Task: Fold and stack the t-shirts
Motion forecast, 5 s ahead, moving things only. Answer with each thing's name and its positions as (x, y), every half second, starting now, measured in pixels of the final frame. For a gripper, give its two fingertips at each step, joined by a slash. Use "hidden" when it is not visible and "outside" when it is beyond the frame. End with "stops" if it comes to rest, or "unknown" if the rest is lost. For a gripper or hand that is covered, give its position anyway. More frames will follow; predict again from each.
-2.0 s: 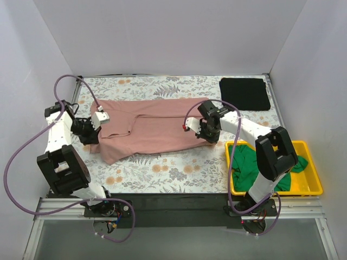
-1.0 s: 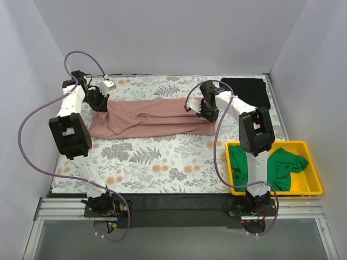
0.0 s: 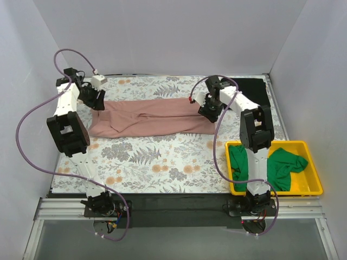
pink t-shirt: (152, 118) (152, 118) (152, 118) (152, 118) (152, 118) (152, 118) (152, 122) (152, 127) stops
robot's left gripper: (104, 108)/(109, 107) (100, 129)/(106, 123) (98, 129)/(105, 122) (99, 128)/(104, 122) (100, 129)/(105, 124) (102, 127)/(102, 127) (95, 131)/(95, 131) (95, 142)/(96, 142) (101, 129)/(107, 126) (118, 141)/(124, 140) (127, 142)/(131, 142)
robot's right gripper: (213, 122)/(216, 114) (217, 123)/(223, 120) (213, 130)/(219, 129) (211, 131)/(215, 130) (212, 132)/(212, 132) (213, 132)/(213, 132) (218, 133)/(218, 133) (218, 145)/(220, 143) (215, 132)/(218, 129) (212, 134)/(215, 132) (212, 135)/(215, 133)

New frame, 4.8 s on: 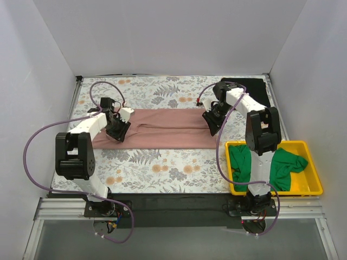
pink t-shirt: (152, 128) (152, 128) (152, 128) (152, 128) (152, 128) (152, 128) (153, 128) (157, 135) (158, 136) (160, 137) (165, 135)
robot's left gripper: (124, 141)/(129, 141) (127, 139)/(129, 139) (129, 128)/(129, 128) (133, 123)/(133, 123) (133, 133)/(138, 132) (131, 130)/(131, 130) (128, 137)/(128, 137) (141, 107)/(141, 107) (142, 111)/(142, 111) (148, 114)/(148, 114) (167, 109)/(167, 109)
robot's right gripper: (212, 135)/(215, 133) (212, 135)/(215, 133) (212, 135)/(215, 133) (212, 136)/(215, 133) (213, 137)/(216, 134) (207, 120)/(210, 118) (204, 129)/(206, 127) (187, 175)/(188, 172) (187, 156)/(188, 153) (185, 164)/(186, 162) (181, 147)/(182, 145)

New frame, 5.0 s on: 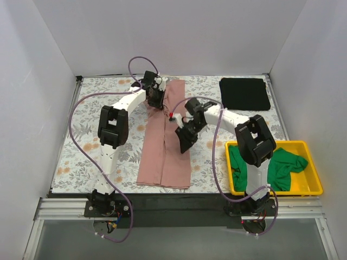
pink t-shirt: (165, 135) (165, 135) (165, 135) (165, 135) (164, 134) (164, 134) (165, 128) (165, 126) stops
robot's left gripper: (167, 108)/(167, 108) (152, 102)/(153, 101) (158, 110)/(158, 109) (149, 112)/(150, 112) (148, 90)/(151, 88) (151, 102)/(152, 101) (151, 96)/(152, 95) (151, 95)/(155, 93) (132, 118)/(142, 119) (145, 173)/(148, 178) (143, 175)/(145, 182)
robot's right gripper: (181, 152)/(183, 150) (182, 105)/(184, 103) (183, 101)/(184, 101) (183, 100)/(183, 100) (181, 95)/(182, 94) (177, 101)/(178, 100) (182, 94)/(182, 94) (185, 93)/(186, 91) (189, 120)/(193, 103) (194, 173)/(191, 164) (189, 177)/(186, 170)

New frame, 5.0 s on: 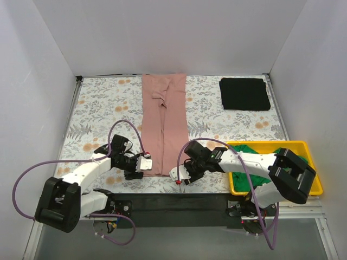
pink t-shirt: (164, 126) (165, 128) (165, 125) (165, 116) (165, 110) stops
robot's left gripper: (143, 175)/(145, 182) (147, 178)/(147, 178) (149, 179)/(149, 179) (152, 137)/(152, 137) (152, 115)/(152, 115) (151, 115)/(151, 115) (139, 111)/(142, 113) (150, 139)/(152, 141) (150, 146)/(152, 149) stops
robot's right gripper: (189, 177)/(186, 170) (183, 171)/(183, 171) (186, 170)/(186, 170) (182, 129)/(182, 129) (180, 106)/(180, 106) (179, 107)/(178, 106) (182, 105)/(182, 98) (182, 138)/(182, 134) (184, 141)/(184, 139) (185, 140)/(185, 136) (188, 142)/(187, 136)

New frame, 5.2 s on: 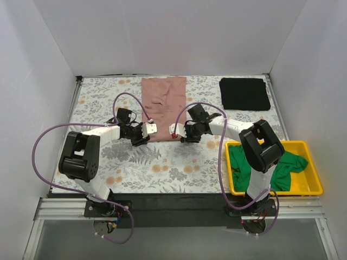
pink t-shirt: (164, 109) (164, 108) (164, 107) (165, 127) (164, 133) (164, 127) stops
robot's left gripper: (148, 144)/(150, 146) (150, 142)/(150, 142) (150, 130)/(150, 130) (147, 152)/(147, 152) (147, 131)/(147, 131) (148, 110)/(148, 110) (151, 111)/(151, 111) (145, 101)/(149, 100) (163, 131)/(168, 118) (153, 138)/(153, 123) (145, 128)/(146, 113)
robot's right gripper: (187, 142)/(187, 136) (187, 138)/(187, 138) (188, 125)/(188, 125) (193, 144)/(193, 144) (188, 124)/(188, 124) (185, 106)/(185, 106) (187, 111)/(187, 111) (189, 107)/(190, 93) (172, 125)/(179, 119) (171, 136)/(178, 140) (178, 121)/(185, 122)

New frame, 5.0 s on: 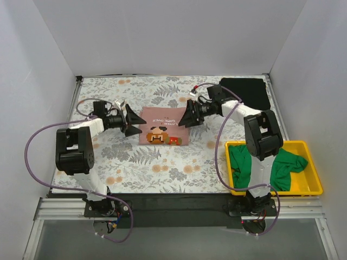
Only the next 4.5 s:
pink t-shirt: (164, 126) (163, 125) (163, 125) (163, 125) (163, 125) (163, 125) (164, 124) (165, 123) (178, 112) (211, 96)
robot's left gripper: (145, 131)/(146, 116) (157, 115)/(159, 101) (149, 110)/(152, 97) (172, 120)/(180, 126) (182, 144)/(185, 149) (185, 145)/(185, 145) (188, 137)/(188, 137) (188, 138)/(188, 138) (177, 124)/(188, 127) (166, 130)/(179, 128)
robot's right gripper: (178, 124)/(185, 125) (173, 108)/(180, 109) (176, 106)/(184, 106) (193, 96)/(205, 93) (201, 118)/(213, 121) (198, 123)/(207, 131) (183, 123)/(189, 132) (180, 118)/(182, 120) (188, 100)/(188, 100) (221, 82)/(221, 82)

